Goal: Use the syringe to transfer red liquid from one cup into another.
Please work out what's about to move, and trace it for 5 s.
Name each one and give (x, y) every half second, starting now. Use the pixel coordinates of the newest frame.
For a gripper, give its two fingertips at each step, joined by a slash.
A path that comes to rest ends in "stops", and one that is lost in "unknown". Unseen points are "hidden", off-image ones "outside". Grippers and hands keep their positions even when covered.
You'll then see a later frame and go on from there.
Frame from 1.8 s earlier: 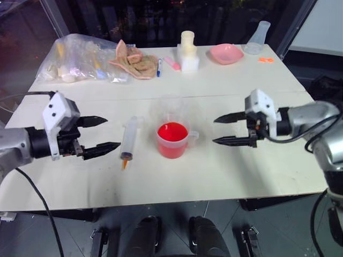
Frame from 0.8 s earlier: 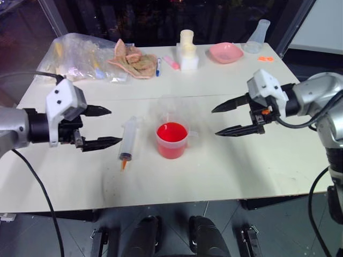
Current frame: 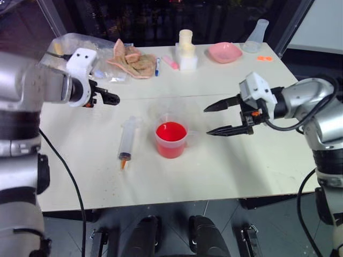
clear syringe with orange tip: (128, 141) (125, 140) (125, 140) (123, 140) (116, 122) (132, 62) (163, 43) (169, 71) (174, 99) (174, 101) (172, 102)
left gripper: (117, 99)/(120, 101) (115, 119)/(133, 125) (116, 129)/(138, 132) (116, 134)/(132, 136) (112, 118)/(123, 119) (131, 52)/(144, 53) (162, 34)/(177, 38) (168, 62)/(182, 70) (173, 91)/(187, 101) (173, 93)/(187, 103) (171, 94)/(185, 104)
right gripper: (203, 111)/(206, 133) (204, 112)/(206, 134) (204, 112)/(206, 134) (204, 112)/(206, 134) (206, 109)/(207, 131) (206, 100)/(204, 120) (204, 87)/(200, 103) (194, 83)/(191, 95) (184, 79)/(182, 87) (176, 79)/(172, 86) (170, 78)/(165, 83)

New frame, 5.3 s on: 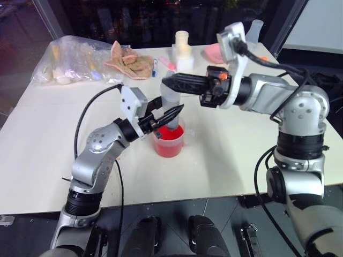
clear syringe with orange tip: (171, 102) (170, 101) (169, 101) (169, 93) (169, 85) (167, 49) (162, 65) (165, 74) (164, 77) stops
left gripper: (169, 95)/(184, 104) (168, 96)/(183, 105) (167, 97)/(183, 107) (167, 91)/(183, 99) (167, 84)/(184, 92) (164, 50)/(184, 56) (159, 64)/(175, 70) (161, 72)/(176, 78) stops
right gripper: (166, 78)/(161, 81) (165, 75)/(160, 77) (164, 72)/(160, 74) (179, 69)/(177, 73) (195, 66)/(194, 71) (200, 70)/(196, 75) (187, 54)/(181, 60) (170, 48)/(162, 55) (162, 48)/(153, 54) stops

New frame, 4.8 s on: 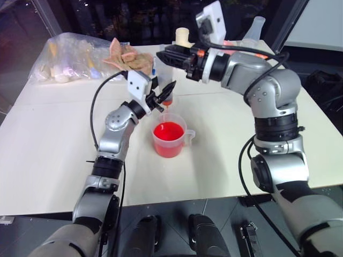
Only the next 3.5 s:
clear syringe with orange tip: (165, 77) (165, 77) (164, 77) (162, 75) (158, 62) (135, 68) (129, 100) (129, 138)
left gripper: (162, 75)/(176, 80) (162, 74)/(177, 79) (161, 72)/(176, 78) (158, 70)/(173, 76) (152, 58)/(170, 60) (134, 60)/(145, 63) (132, 89)/(140, 92) (133, 124)/(140, 126)
right gripper: (162, 48)/(156, 54) (162, 49)/(155, 55) (163, 52)/(154, 58) (165, 51)/(149, 62) (196, 42)/(180, 52) (199, 85)/(192, 105) (197, 100)/(195, 125) (198, 105)/(197, 131)

